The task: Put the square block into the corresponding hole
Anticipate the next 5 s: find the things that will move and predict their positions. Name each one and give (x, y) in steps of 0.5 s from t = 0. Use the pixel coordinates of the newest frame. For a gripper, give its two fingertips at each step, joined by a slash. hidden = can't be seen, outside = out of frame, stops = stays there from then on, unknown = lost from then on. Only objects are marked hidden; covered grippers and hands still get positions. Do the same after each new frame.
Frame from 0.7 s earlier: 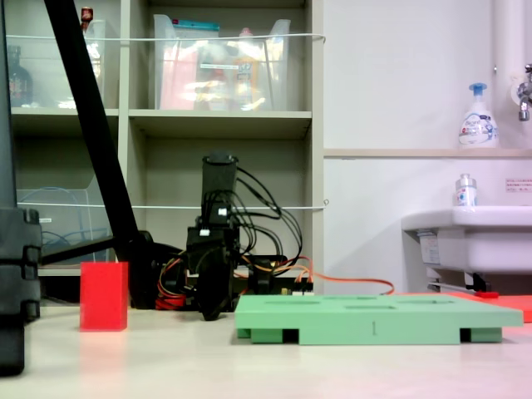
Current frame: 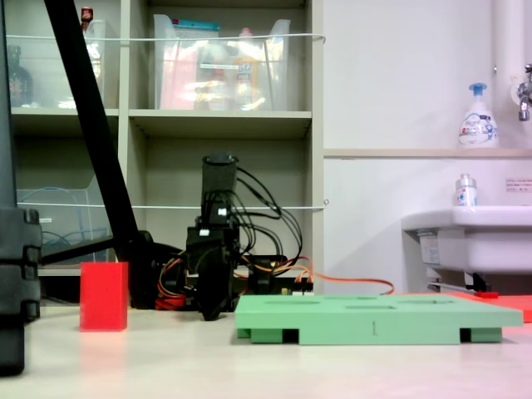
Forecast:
red square block: (104, 297) (104, 297) (104, 297) (104, 297) (104, 297) (108, 295) (118, 281) (175, 244) (281, 229) (340, 253) (357, 261)
gripper: (216, 357)/(218, 335) (191, 354)/(197, 339) (185, 278)/(193, 271) (168, 252)/(174, 256) (156, 272)/(157, 287) (155, 293)/(153, 305) (157, 289)/(156, 301) (175, 244)/(194, 245) (253, 237)/(296, 232) (291, 267)/(337, 262) (306, 283)/(353, 277)

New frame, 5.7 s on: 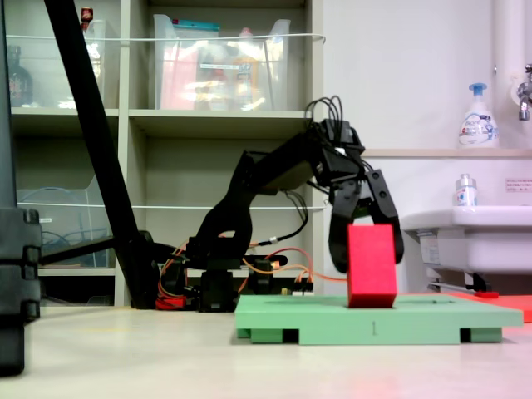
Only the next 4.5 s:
red square block: (372, 266) (370, 269) (371, 279) (374, 288) (369, 297) (370, 301) stops
gripper: (319, 286)/(366, 279) (317, 286)/(364, 280) (316, 305)/(363, 301) (310, 320)/(357, 316) (276, 317)/(368, 304) (246, 183)/(322, 138) (205, 166)/(225, 110) (206, 311)/(208, 270) (215, 357)/(216, 335) (215, 357)/(217, 336)

